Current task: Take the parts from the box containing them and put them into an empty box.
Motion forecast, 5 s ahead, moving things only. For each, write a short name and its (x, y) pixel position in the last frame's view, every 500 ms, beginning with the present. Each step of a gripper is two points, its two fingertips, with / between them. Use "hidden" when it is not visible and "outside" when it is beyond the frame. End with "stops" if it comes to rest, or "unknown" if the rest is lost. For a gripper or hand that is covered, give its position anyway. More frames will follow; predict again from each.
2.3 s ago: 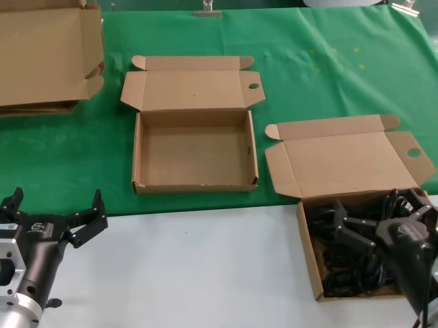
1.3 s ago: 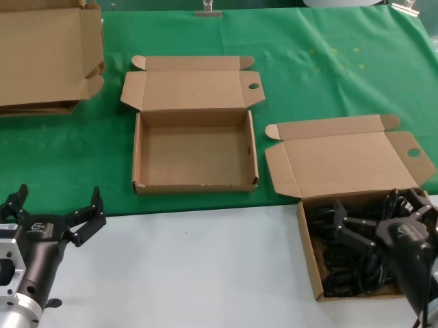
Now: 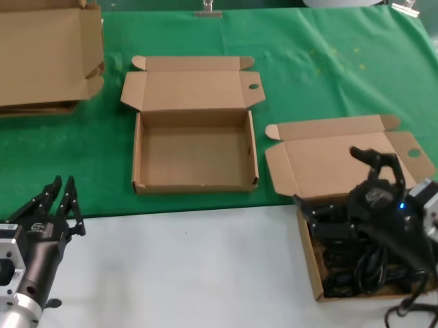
bundled black power cord: (381, 243) (381, 243) (381, 243) (381, 243) (381, 243) (381, 243) (381, 243) (381, 243) (372, 238) (332, 208) (292, 178)
robot's right gripper: (301, 194)/(356, 147) (314, 224)/(327, 145) (358, 232)/(324, 165) (392, 243)/(345, 192) (408, 255)/(358, 209) (401, 258)/(354, 217) (399, 264)/(362, 232) (389, 264)/(371, 249) (381, 261)/(374, 255) (375, 235)/(369, 228) (315, 183)/(312, 175)

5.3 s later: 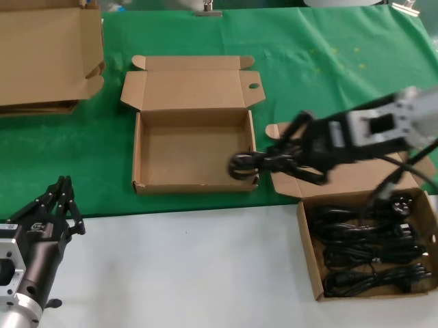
bundled black power cord: (268, 161) (201, 149) (179, 148) (190, 148) stops
robot's right gripper: (263, 164)/(260, 156) (188, 148)/(186, 140) (167, 157)/(165, 149) (179, 157)/(177, 150) (181, 161)/(178, 149) (201, 138)/(199, 108) (257, 116)/(261, 60) (309, 114)/(322, 45) (346, 118)/(364, 45) (357, 127)/(378, 52) (335, 135)/(366, 64)

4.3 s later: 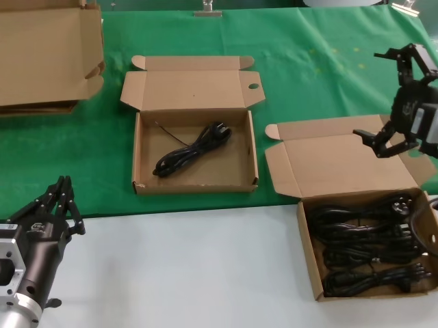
robot's left gripper: (69, 193)/(76, 193) (68, 193)/(78, 193) (58, 194)/(86, 195) (44, 197)/(98, 199) (35, 200)/(103, 203) stops
robot's right gripper: (356, 126)/(377, 51) (346, 131)/(372, 57) (321, 142)/(361, 75) (310, 154)/(363, 98) (313, 167)/(376, 127) (329, 187)/(398, 165) (342, 201)/(412, 191) stops

